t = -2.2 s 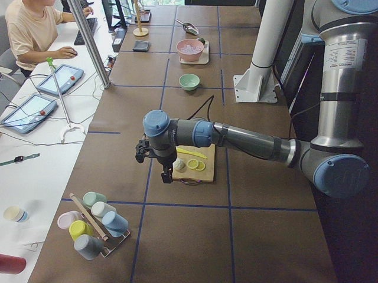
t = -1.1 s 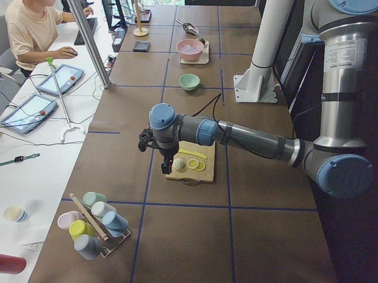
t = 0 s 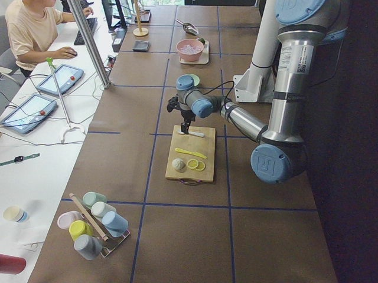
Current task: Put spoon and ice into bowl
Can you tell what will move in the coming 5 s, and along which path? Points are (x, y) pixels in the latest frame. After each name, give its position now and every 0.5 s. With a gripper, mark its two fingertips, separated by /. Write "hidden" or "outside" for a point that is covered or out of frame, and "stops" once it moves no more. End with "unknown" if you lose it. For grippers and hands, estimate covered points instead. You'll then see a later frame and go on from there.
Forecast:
white plastic spoon: (191, 133) (191, 133) (191, 133) (191, 133) (191, 132) (189, 124) (188, 115) (187, 105) (189, 94) (190, 83) (192, 79)
robot's left gripper: (189, 134)/(196, 123) (192, 136)/(197, 126) (192, 137)/(196, 129) (192, 137)/(196, 130) (193, 137)/(196, 132) (194, 136)/(195, 134) (192, 124)/(194, 122) (192, 100)/(193, 98) (193, 87)/(194, 85) (194, 81)/(195, 80) (195, 81)/(196, 79)

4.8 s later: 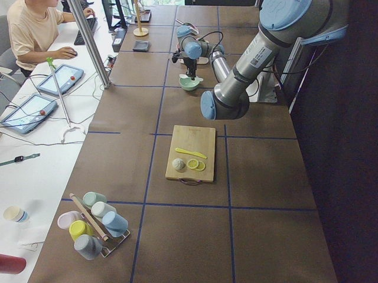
robot's left gripper: (194, 81)/(195, 79) (196, 82)/(197, 80) (194, 83)/(198, 76) (189, 83)/(193, 74) (188, 99)/(192, 89) (190, 110)/(195, 98) (191, 111)/(195, 99) (191, 110)/(195, 99) (191, 110)/(195, 99) (191, 111)/(195, 100) (193, 119)/(196, 107)
robot's right gripper: (195, 5)/(194, 2) (195, 5)/(194, 2) (195, 5)/(194, 2) (191, 11)/(192, 9) (188, 24)/(191, 22) (186, 38)/(192, 35) (186, 46)/(193, 42) (186, 48)/(193, 44) (187, 49)/(192, 45) (188, 47)/(190, 46) (189, 50)/(191, 49)

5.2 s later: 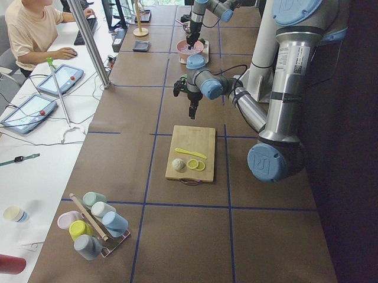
clear ice cube: (190, 48) hidden hidden hidden hidden hidden (189, 86) stops
robot's left gripper: (193, 123)/(196, 110) (193, 125)/(196, 112) (193, 124)/(196, 112) (194, 124)/(196, 111) (193, 130)/(197, 117) (185, 147)/(190, 133) (179, 166)/(186, 150) (176, 169)/(183, 152) (175, 165)/(181, 148) (177, 166)/(183, 148) (179, 170)/(184, 152)
robot's right gripper: (191, 55)/(193, 54) (191, 68)/(193, 67) (190, 74)/(193, 72) (187, 67)/(194, 63) (188, 37)/(194, 32) (192, 14)/(194, 9) (196, 1)/outside stops

